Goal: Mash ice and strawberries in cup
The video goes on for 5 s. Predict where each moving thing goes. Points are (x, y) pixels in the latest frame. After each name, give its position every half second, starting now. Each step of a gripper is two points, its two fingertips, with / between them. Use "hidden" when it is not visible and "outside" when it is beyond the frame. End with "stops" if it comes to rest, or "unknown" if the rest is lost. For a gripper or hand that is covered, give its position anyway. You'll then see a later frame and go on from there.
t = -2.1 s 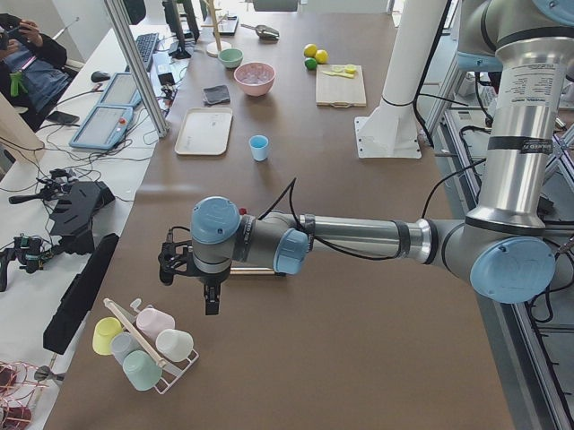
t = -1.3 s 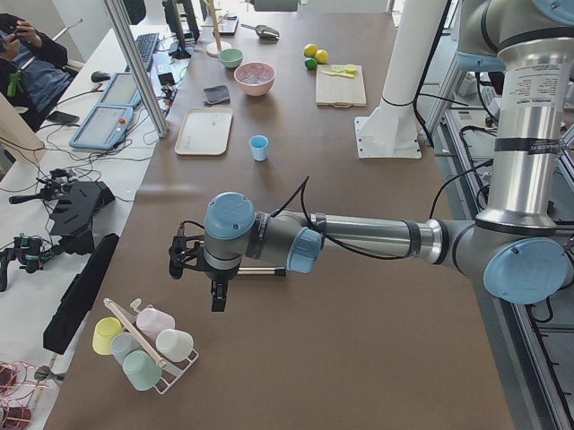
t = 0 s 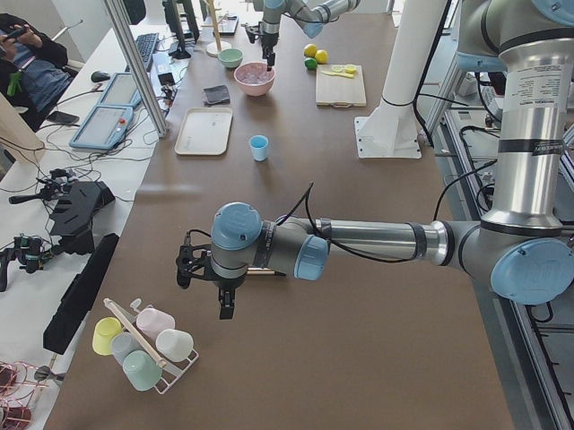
clear ice cube: (265, 74) (265, 74) (265, 74) (265, 74) (265, 74) (265, 74) (265, 74) (261, 75) (257, 83) (256, 103) (254, 123)
robot's right gripper: (269, 72)/(264, 61) (267, 72)/(261, 61) (265, 74)/(260, 63) (263, 77)/(259, 68) (264, 77)/(262, 72) (264, 77)/(263, 72) (264, 76)/(263, 72) (260, 73)/(258, 69) (256, 87)/(255, 83) (251, 116)/(251, 112) (251, 132)/(251, 128)

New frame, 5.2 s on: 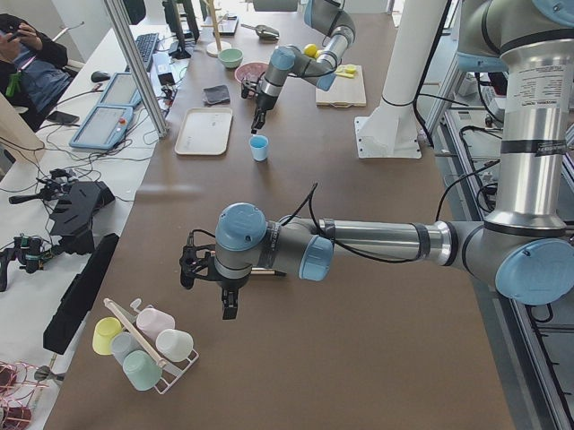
robot's right gripper: (253, 135)/(253, 131) (256, 138)/(256, 132) (254, 129)/(255, 118) (242, 97)/(245, 89) (242, 74)/(244, 65) (244, 68)/(248, 59) (250, 71)/(256, 60) (250, 72)/(252, 59) (248, 73)/(245, 61) (247, 77)/(242, 67) (244, 81)/(240, 73)

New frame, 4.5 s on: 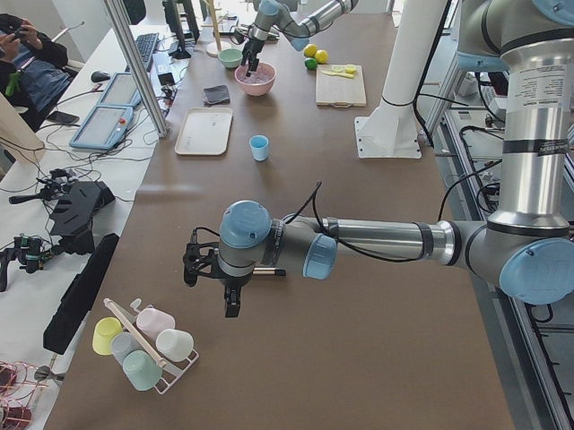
clear ice cube: (248, 80) (248, 80) (248, 80) (248, 80) (248, 80) (249, 80) (250, 89) (251, 102) (252, 115) (254, 126) (256, 131)
robot's right gripper: (247, 77)/(242, 67) (244, 81)/(240, 73) (246, 82)/(243, 75) (247, 83)/(245, 77) (248, 84)/(246, 80) (248, 84)/(248, 82) (248, 76)/(247, 73) (251, 91)/(251, 88) (253, 118)/(254, 115) (254, 130)/(254, 127) (257, 135)/(257, 129)

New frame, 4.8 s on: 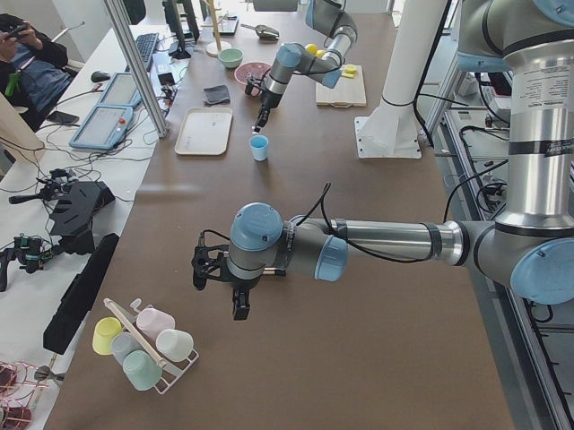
robot's right gripper: (256, 133)/(256, 130) (257, 134)/(258, 123) (247, 107)/(248, 96) (238, 72)/(241, 60) (239, 64)/(242, 51) (242, 63)/(237, 49) (246, 69)/(237, 57) (245, 75)/(236, 64) (246, 74)/(239, 67) (251, 79)/(244, 72) (254, 83)/(246, 77)

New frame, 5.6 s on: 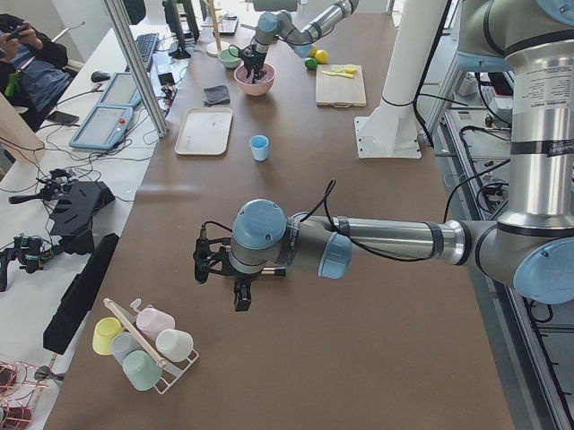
clear ice cube: (251, 80) (253, 84) (255, 88) (259, 101) (264, 123) (263, 131) (259, 135) hidden hidden hidden hidden
robot's left gripper: (238, 302)/(238, 266) (240, 303)/(239, 267) (240, 304)/(240, 268) (241, 304)/(240, 269) (241, 305)/(240, 270) (242, 306)/(241, 271) (242, 307)/(241, 272) (242, 306)/(241, 271) (237, 298)/(237, 264) (236, 272)/(237, 241) (235, 245)/(239, 220)
robot's right gripper: (253, 84)/(248, 79) (251, 76)/(248, 73) (252, 79)/(249, 75) (264, 113)/(263, 109) (266, 132)/(265, 127) (260, 136)/(259, 132) (258, 139)/(257, 134) (258, 141)/(258, 130) (248, 118)/(245, 106) (244, 67)/(238, 58) (248, 25)/(243, 18)

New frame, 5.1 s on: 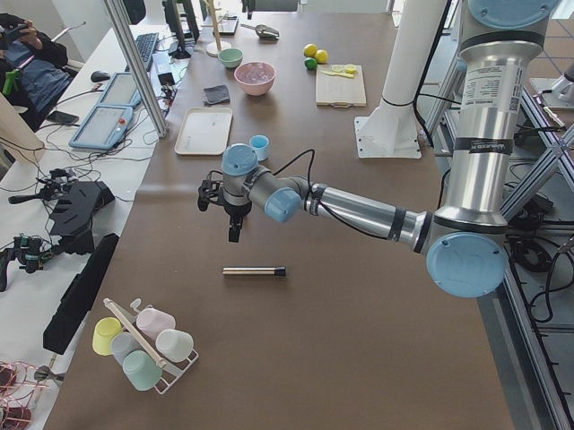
red strawberry: hidden hidden (242, 212) (242, 212) (242, 212) (242, 212) (242, 212) (243, 210) (243, 209) (238, 184) (235, 167)
robot's left gripper: (235, 239)/(239, 215) (236, 213)/(241, 192) (241, 212)/(246, 192) (236, 212)/(243, 194) (233, 217)/(240, 200) (233, 219)/(239, 203) (234, 219)/(239, 205) (236, 218)/(241, 206) (241, 213)/(244, 206) (237, 199)/(239, 193) (240, 152)/(241, 145)
robot's right gripper: (250, 20)/(245, 14) (267, 5)/outside (278, 6)/outside (282, 6)/outside (284, 6)/outside (286, 7)/(284, 0) (286, 4)/outside stops

